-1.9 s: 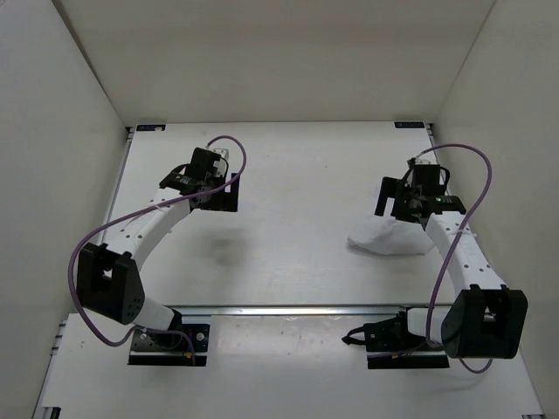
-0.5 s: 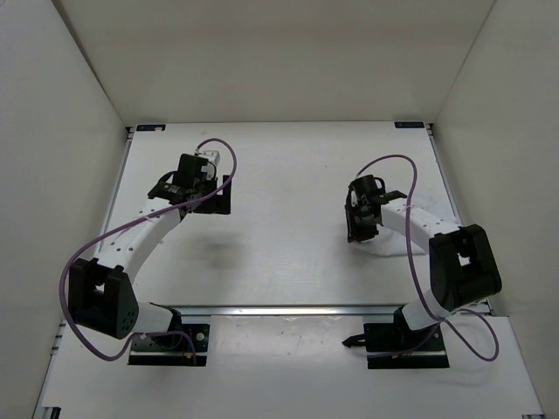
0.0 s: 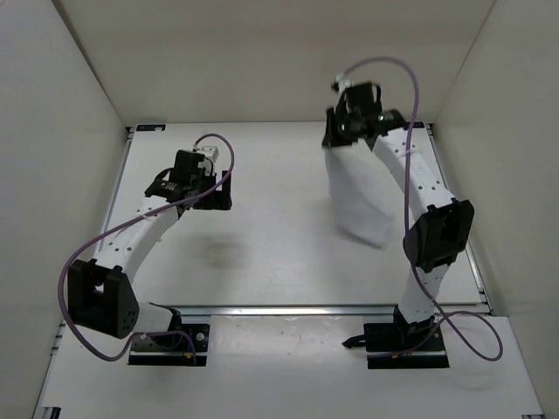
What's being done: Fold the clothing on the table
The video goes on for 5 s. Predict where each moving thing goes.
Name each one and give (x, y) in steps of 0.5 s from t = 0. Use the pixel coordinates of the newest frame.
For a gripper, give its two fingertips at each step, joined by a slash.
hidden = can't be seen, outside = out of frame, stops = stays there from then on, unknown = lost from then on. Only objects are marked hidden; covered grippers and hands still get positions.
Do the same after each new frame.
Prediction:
white cloth garment: (358, 196) (254, 147) (284, 220) (285, 223) (285, 223) (288, 216) (291, 156) (290, 222) (290, 232) stops
robot's left gripper: (202, 202)/(230, 203) (194, 180)/(222, 180) (204, 208)/(231, 210) (256, 216)/(280, 221) (286, 214)/(309, 216) (283, 199)/(283, 199) (256, 131)/(256, 131) (216, 228)/(243, 224) (265, 198)/(289, 202) (290, 192)/(309, 199) (303, 189)/(315, 193)
robot's right gripper: (323, 144)/(325, 144) (321, 170)/(323, 170) (337, 231)/(339, 231) (323, 223)/(325, 222) (332, 234)/(334, 234) (345, 227)/(347, 227) (356, 163)/(359, 163) (348, 225)/(350, 225) (345, 230)/(347, 230) stops

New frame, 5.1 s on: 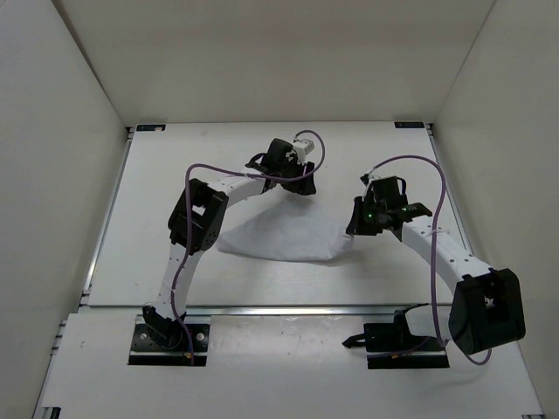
white cloth garment: (290, 232) (290, 232) (300, 228) (283, 149) (298, 215) (308, 171) (309, 137) (292, 211) (279, 263) stops
robot's left gripper: (303, 188)/(315, 192) (299, 193)/(308, 196) (305, 185)/(305, 185) (254, 65)/(254, 65) (251, 249)/(251, 249) (266, 125)/(266, 125) (247, 142)/(247, 142) (233, 230)/(233, 230) (224, 244)/(224, 244) (205, 226)/(229, 223) (223, 246)/(223, 246)
robot's right gripper: (348, 230)/(350, 230) (348, 231)/(350, 231) (364, 204)/(366, 204) (374, 96)/(377, 96) (357, 231)/(359, 231) (363, 113)/(365, 113) (369, 147)/(371, 147) (342, 226)/(344, 226) (323, 229)/(325, 228) (320, 211)/(346, 209) (325, 248)/(345, 246)

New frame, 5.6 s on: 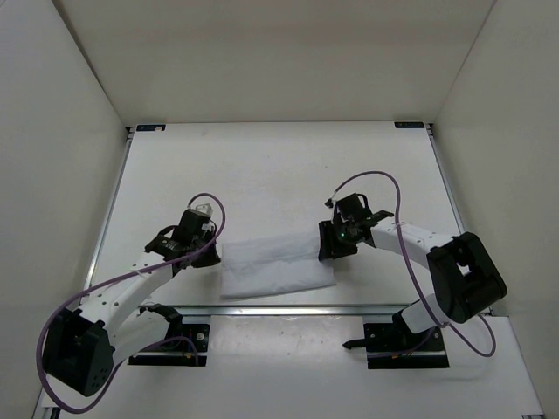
white cloth garment: (277, 265) (282, 262) (302, 248) (291, 241) (273, 231) (266, 236) (260, 240) (262, 238) stops
robot's left gripper: (218, 259)/(218, 259) (222, 260)/(222, 260) (232, 257)/(232, 257) (250, 250)/(250, 250) (249, 252)/(249, 252) (248, 249)/(248, 249) (230, 233)/(230, 233) (236, 254)/(254, 246) (247, 253)/(259, 245) (241, 242)/(252, 233) (244, 249)/(253, 242)
robot's right gripper: (320, 257)/(332, 256) (321, 252)/(322, 251) (346, 227)/(348, 227) (321, 214)/(324, 214) (268, 214)/(270, 214) (243, 238)/(247, 238) (245, 211)/(261, 210) (287, 224)/(290, 224) (293, 235)/(294, 234) (289, 233)/(291, 233) (287, 231)/(289, 231)

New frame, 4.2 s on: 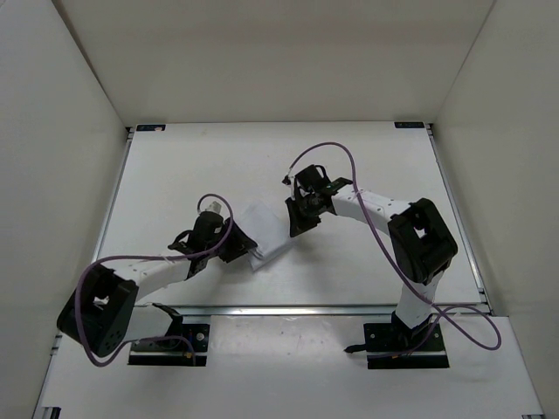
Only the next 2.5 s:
white cloth garment: (262, 236) (262, 236) (261, 235) (257, 233) (247, 241) (245, 243)
robot's left gripper: (246, 249)/(255, 243) (243, 246)/(254, 237) (248, 250)/(253, 246) (247, 240)/(247, 240) (233, 251)/(233, 251) (213, 259)/(232, 243)
robot's right gripper: (291, 234)/(292, 234) (287, 232)/(289, 231) (287, 231)/(289, 231) (289, 230)/(291, 229) (278, 228)/(280, 227) (262, 236)/(280, 230)

